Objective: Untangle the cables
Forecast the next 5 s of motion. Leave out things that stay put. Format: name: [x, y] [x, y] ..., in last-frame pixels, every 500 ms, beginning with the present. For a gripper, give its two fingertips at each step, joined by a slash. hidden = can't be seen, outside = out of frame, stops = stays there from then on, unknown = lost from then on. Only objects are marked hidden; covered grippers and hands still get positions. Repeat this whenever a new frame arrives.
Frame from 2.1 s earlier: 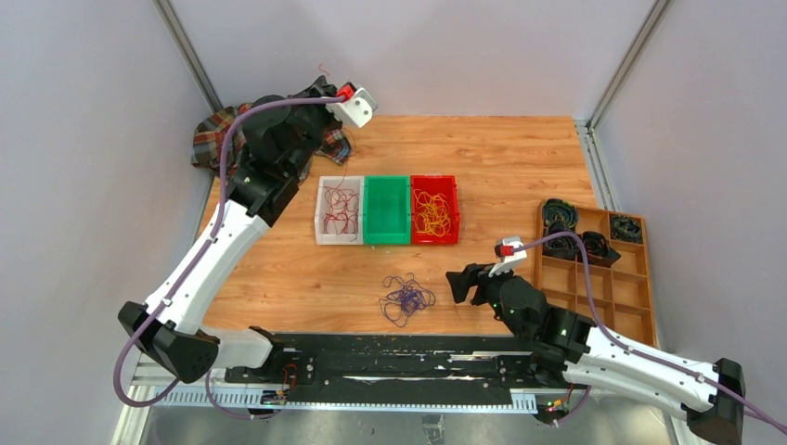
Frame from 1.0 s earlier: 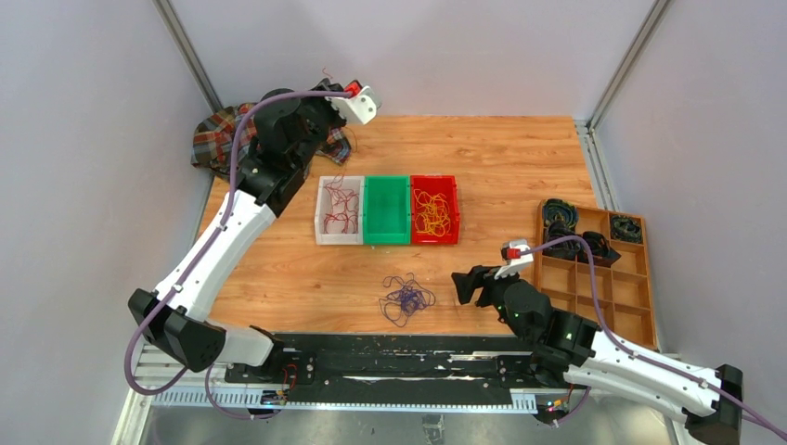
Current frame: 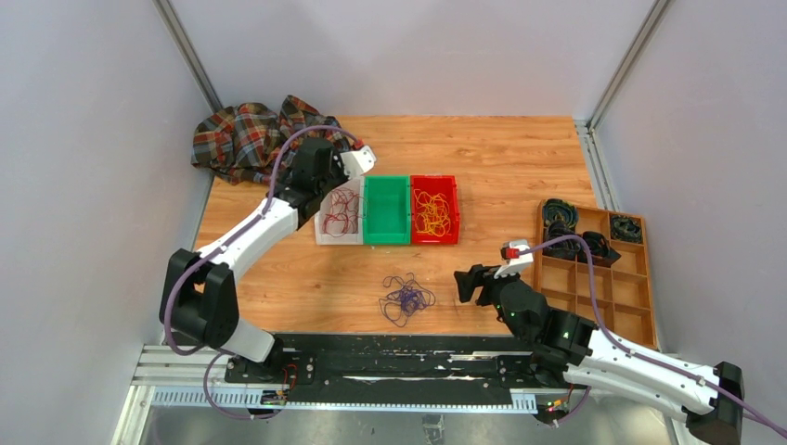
robot's left gripper: [327, 167]/[327, 167] [340, 194]/[340, 194] [343, 196]/[346, 200] [335, 168]/[349, 197] [340, 242]/[353, 267] [347, 236]/[362, 253] [351, 239]/[361, 250] [352, 239]/[355, 243] [354, 224]/[356, 225] [348, 193]/[348, 193] [348, 200]/[348, 200]

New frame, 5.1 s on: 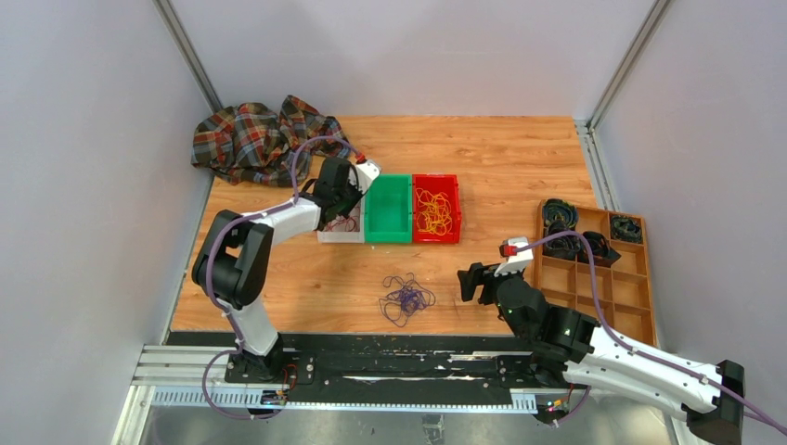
purple cable: [406, 297] [406, 297] [406, 297] [406, 297] [406, 297] [406, 297] [404, 294] [402, 290] [399, 287] [396, 278] [377, 251]
purple cable: [407, 300] [407, 300] [407, 300] [407, 300] [407, 300] [407, 300] [406, 299] [404, 297] [402, 296] [401, 291] [380, 287]
robot's left gripper: [348, 200]/[348, 200] [344, 193]/[355, 204] [343, 168]/[359, 185] [351, 177]/[368, 201] [382, 280]/[383, 305] [394, 288]/[395, 301] [395, 283]/[395, 283] [400, 253]/[400, 253] [400, 246]/[400, 246] [403, 217]/[403, 217] [379, 155]/[379, 155]
robot's right gripper: [459, 271]/[489, 266] [460, 271]/[489, 266] [462, 270]/[491, 265] [464, 271]/[493, 266] [463, 272]/[493, 267] [463, 273]/[492, 268] [463, 272]/[492, 267] [428, 265]/[456, 252] [403, 258]/[428, 242] [377, 259]/[399, 244] [371, 268]/[385, 259]

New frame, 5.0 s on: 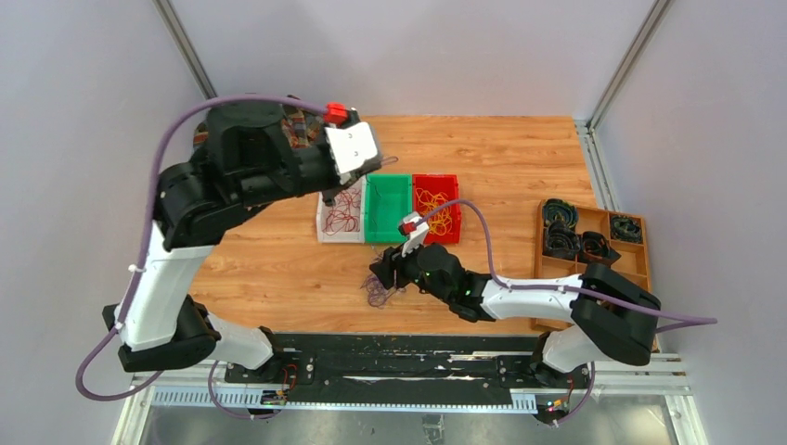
purple cable: [379, 256] [362, 209] [352, 197] [353, 194] [346, 183] [334, 175] [324, 169] [308, 159] [258, 158] [239, 195] [269, 198]
purple cable: [381, 289] [370, 267] [368, 269] [371, 272] [367, 279] [365, 283] [359, 278] [364, 275] [378, 273] [422, 302] [433, 306]
robot's left gripper: [383, 164]/[383, 164] [354, 94]/[354, 94] [336, 72]/[336, 72] [339, 69]/[339, 69] [315, 26]/[315, 26] outside outside outside outside outside outside
robot's right gripper: [370, 266]/[384, 257] [382, 281]/[396, 273] [370, 249]/[395, 231] [343, 232]/[361, 218] [382, 273]/[390, 267] [401, 289]/[412, 283] [355, 241]/[380, 222] [333, 252]/[351, 237] [349, 268]/[361, 260] [412, 292]/[425, 286] [409, 274]/[433, 263]

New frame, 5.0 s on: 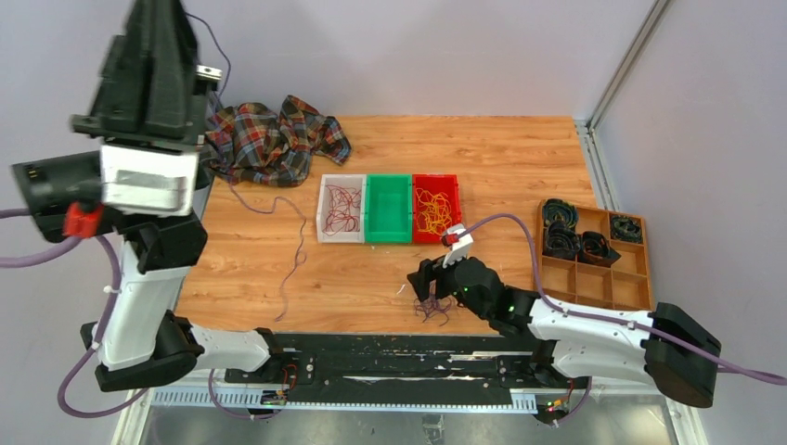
purple cable: [261, 204] [345, 145] [377, 149] [386, 155] [389, 148] [386, 141] [384, 134] [386, 151] [387, 177] [388, 202] [389, 210]
robot's left gripper: outside [339, 16]/[339, 16] [378, 24]/[378, 24] [380, 21]/[380, 21] [382, 3]/[382, 3] [388, 0]/[388, 0] outside [396, 15]/[396, 15] [398, 79]/[398, 79] [390, 125]/[390, 125] [405, 149]/[405, 149]
robot's right gripper: [409, 275]/[433, 264] [395, 251]/[420, 241] [395, 234]/[421, 226] [396, 234]/[421, 225] [413, 244]/[437, 236] [421, 249]/[445, 241] [423, 251]/[447, 243] [428, 253]/[453, 246] [436, 253]/[460, 247] [438, 254]/[462, 248] [446, 255]/[470, 251]

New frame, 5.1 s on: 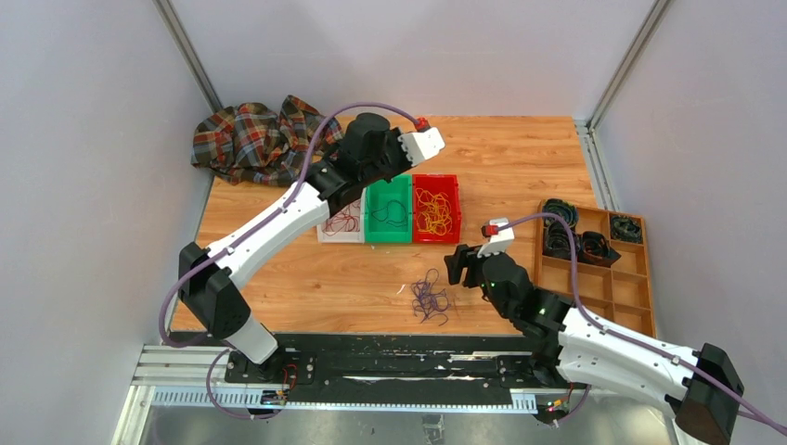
robot's left gripper: [407, 151]/[407, 151] [426, 153]/[426, 153] [399, 190]/[399, 190] [394, 190]/[394, 190] [394, 201]/[394, 201] [390, 178]/[402, 203] [383, 166]/[395, 197] [398, 221]/[403, 254] [425, 256]/[430, 276] [437, 266]/[438, 280] [435, 273]/[435, 279]
robot's right gripper: [447, 256]/[471, 252] [452, 256]/[476, 252] [454, 257]/[478, 254] [455, 258]/[479, 256] [458, 259]/[483, 257] [463, 261]/[488, 259] [463, 263]/[491, 259] [452, 284]/[477, 277] [466, 293]/[485, 291] stops

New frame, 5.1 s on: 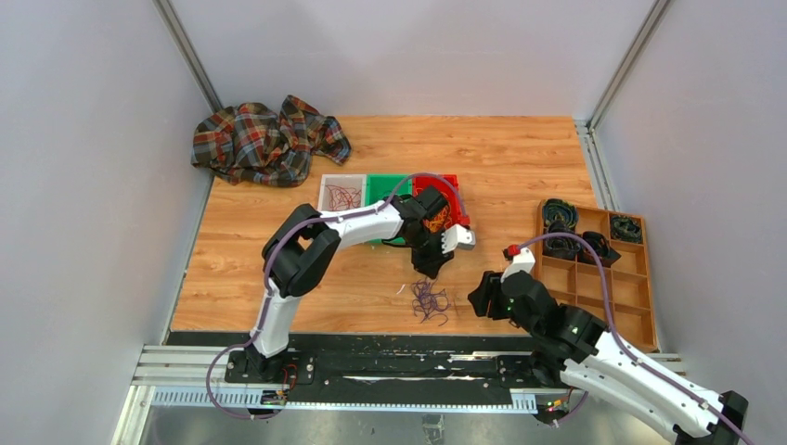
purple cable: [430, 299] [433, 283] [424, 269] [411, 264] [400, 260] [396, 256] [393, 251] [392, 247] [391, 244] [391, 238] [391, 231]
robot's left gripper: [436, 274]/[436, 278] [437, 256]/[437, 256] [421, 241]/[421, 241] [411, 243]/[411, 243] [409, 243]/[409, 243] [404, 233]/[404, 233] [392, 208]/[392, 208] [391, 210]/[391, 210] [396, 216]/[396, 216] [398, 225]/[398, 225] [393, 199]/[393, 199]
robot's right gripper: [471, 295]/[487, 294] [469, 287]/[488, 285] [441, 259]/[468, 250] [411, 247]/[436, 235] [403, 238]/[422, 231] [417, 255]/[426, 253] [433, 264]/[439, 262] [408, 243]/[424, 234] [377, 248]/[395, 231] [367, 242]/[379, 231] [379, 266]/[385, 261]

